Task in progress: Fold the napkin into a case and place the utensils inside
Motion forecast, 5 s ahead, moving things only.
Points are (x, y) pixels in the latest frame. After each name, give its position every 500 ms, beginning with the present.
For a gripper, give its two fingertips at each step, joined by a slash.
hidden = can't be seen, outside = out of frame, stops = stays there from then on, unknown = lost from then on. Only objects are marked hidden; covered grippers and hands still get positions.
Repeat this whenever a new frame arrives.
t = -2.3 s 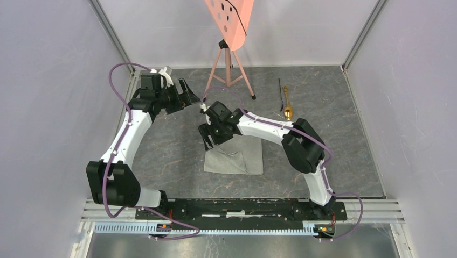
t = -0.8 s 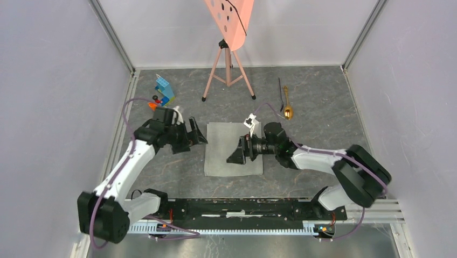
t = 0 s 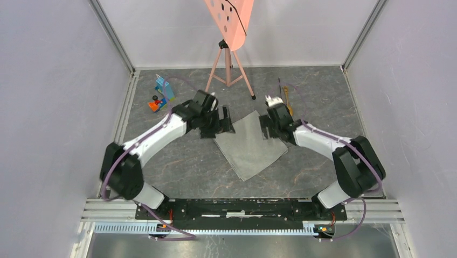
grey cloth napkin: (251, 145) (249, 147) (249, 151) (257, 159) (258, 159) (258, 159) (258, 159) (258, 159) (258, 159) (256, 160) (254, 162)
robot's left gripper: (216, 136)/(234, 131) (217, 127)/(233, 126) (220, 158)/(234, 156) (223, 171)/(232, 169) (226, 179)/(231, 179) (230, 180)/(231, 180) (230, 181)/(234, 181) (229, 182)/(234, 182) (231, 182)/(231, 182) (226, 180)/(226, 180) (222, 183)/(222, 183)
robot's right gripper: (266, 133)/(281, 130) (262, 146)/(278, 139) (262, 152)/(277, 146) (268, 155)/(284, 149) (276, 157)/(292, 154) (277, 158)/(292, 155) (277, 160)/(292, 157) (276, 160)/(291, 157) (276, 160)/(291, 156) (276, 159)/(291, 156) (269, 164)/(281, 160)

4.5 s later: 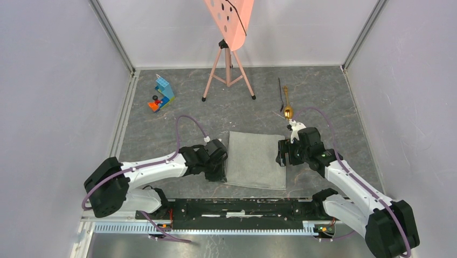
robot's left gripper: (226, 180)/(226, 180) (222, 183)/(222, 183) (217, 182)/(225, 181) (221, 178)/(224, 178) (225, 176)/(225, 176) (220, 176)/(227, 176) (244, 158)/(249, 156) (232, 165)/(237, 164) (224, 169)/(233, 168) (230, 162)/(242, 160) (238, 160)/(249, 158)
robot's right gripper: (276, 160)/(291, 156) (267, 164)/(278, 160) (236, 154)/(241, 151) (225, 145)/(227, 144) (220, 132)/(222, 131) (224, 115)/(227, 116) (251, 138)/(258, 138) (256, 130)/(263, 131) (261, 127)/(272, 128) (266, 162)/(277, 160) (269, 163)/(282, 162)

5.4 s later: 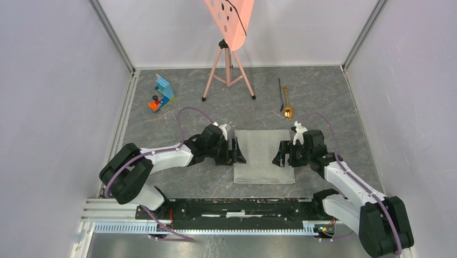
robot's left gripper: (233, 163)/(246, 162) (241, 142)/(254, 138) (230, 140)/(243, 136) (247, 167)/(260, 168) (240, 175)/(254, 176) (240, 176)/(253, 176) (240, 176)/(254, 176) (240, 176)/(254, 176) (240, 176)/(253, 176) (237, 171)/(247, 172) (234, 179)/(237, 179)
robot's right gripper: (273, 161)/(287, 160) (272, 139)/(286, 140) (271, 140)/(286, 138) (275, 164)/(289, 163) (284, 172)/(291, 173) (284, 175)/(290, 176) (284, 176)/(289, 176) (285, 174)/(290, 175) (285, 175)/(287, 175) (282, 174)/(282, 174) (260, 150)/(260, 150)

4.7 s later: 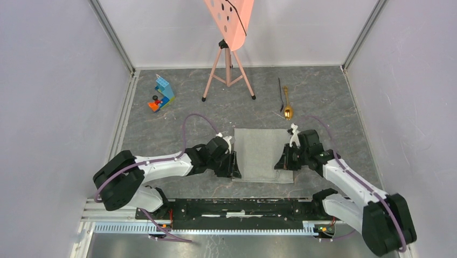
robot's left gripper: (235, 176)/(241, 176) (234, 180)/(237, 180) (236, 180)/(237, 180) (231, 180)/(235, 180) (230, 179)/(235, 179) (235, 176)/(237, 176) (235, 178)/(236, 178) (234, 178)/(238, 178) (243, 167)/(246, 167) (241, 172)/(241, 172) (240, 173)/(242, 173)
robot's right gripper: (275, 167)/(275, 167) (249, 139)/(249, 139) (241, 129)/(241, 129) (240, 128)/(240, 128) (240, 128)/(240, 128) (240, 129)/(240, 129) (239, 128)/(239, 128) (231, 119)/(242, 120) (260, 131)/(271, 132) (265, 130)/(275, 132) (268, 117)/(280, 118)

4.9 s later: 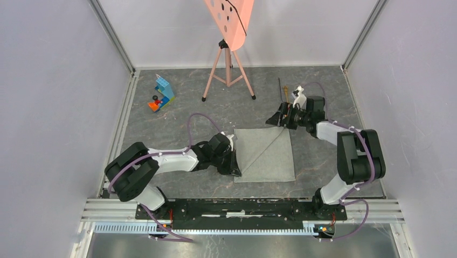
robot's left gripper: (240, 175)/(241, 175) (241, 171)/(244, 170) (239, 171)/(242, 171) (228, 154)/(236, 152) (218, 160)/(226, 158) (208, 157)/(219, 154) (199, 152)/(210, 149) (195, 152)/(208, 149) (194, 152)/(207, 150) (205, 148)/(216, 139) (228, 147)/(234, 138)
robot's right gripper: (267, 122)/(278, 124) (269, 123)/(281, 125) (266, 121)/(279, 121) (278, 154)/(287, 153) (265, 147)/(273, 144) (245, 154)/(259, 145) (229, 179)/(239, 172) (233, 179)/(242, 174) (239, 175)/(239, 175) (239, 172)/(239, 172) (241, 169)/(241, 169)

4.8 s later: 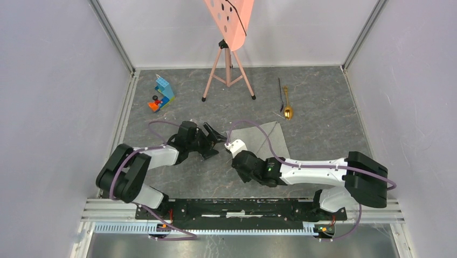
grey cloth napkin: (260, 153) (258, 152) (225, 154) (182, 163) (196, 167) (216, 161) (222, 163) (227, 163) stops
robot's left gripper: (219, 151)/(227, 139) (233, 143)/(234, 139) (211, 138)/(211, 138) (164, 132)/(164, 132) (215, 139)/(215, 139) (235, 135)/(238, 136) (230, 126)/(245, 127) (203, 152)/(218, 153) (194, 151)/(208, 146) (170, 155)/(185, 142) (165, 155)/(180, 141)
robot's right gripper: (240, 170)/(240, 170) (241, 168)/(241, 168) (219, 175)/(219, 175) (176, 176)/(176, 176) (230, 171)/(230, 171) (247, 170)/(247, 170) (255, 170)/(263, 165) (254, 168)/(260, 164) (263, 165)/(274, 159) (211, 194)/(224, 179) (212, 197)/(220, 187)

